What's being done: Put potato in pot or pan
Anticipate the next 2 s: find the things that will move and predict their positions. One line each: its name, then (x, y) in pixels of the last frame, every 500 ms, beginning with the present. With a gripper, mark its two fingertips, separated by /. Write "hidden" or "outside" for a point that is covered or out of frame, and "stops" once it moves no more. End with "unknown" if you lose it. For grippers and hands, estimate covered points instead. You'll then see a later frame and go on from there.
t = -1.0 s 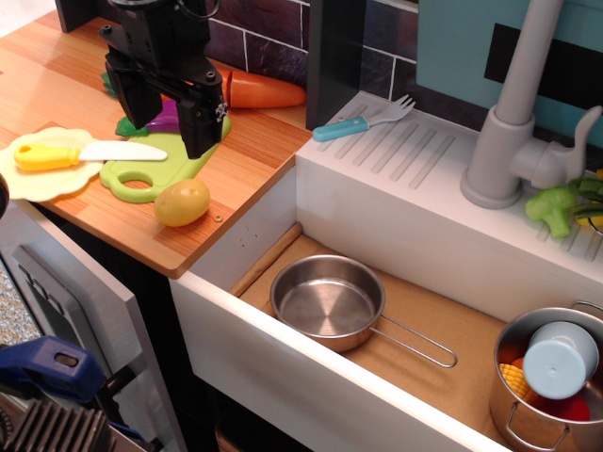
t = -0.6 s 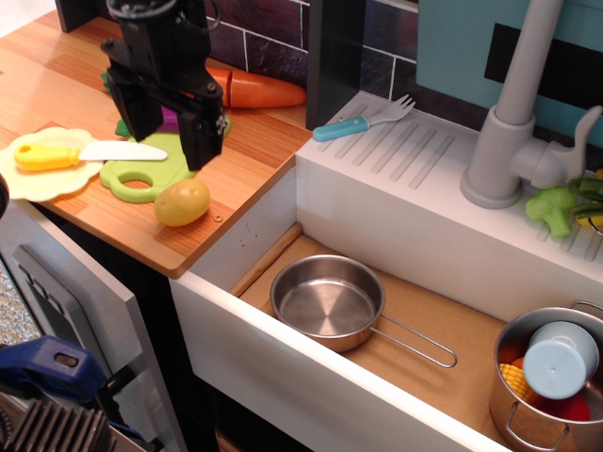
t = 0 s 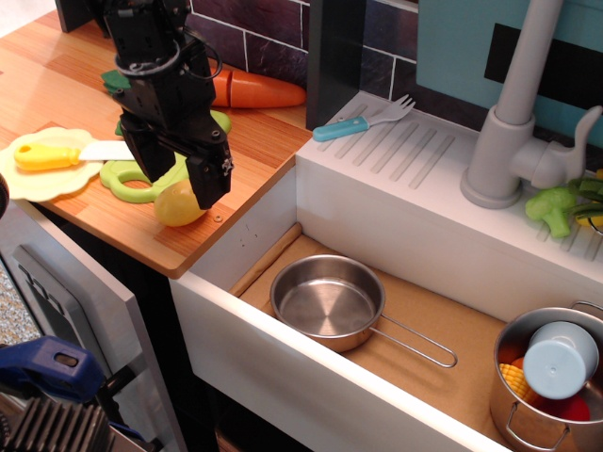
yellow toy potato: (182, 202) (187, 206) (189, 207) (256, 215) (311, 232)
black robot gripper: (158, 178)/(209, 205) (165, 196)/(214, 223) (170, 204)/(211, 228) (235, 216)/(280, 238) (290, 234)/(337, 253)

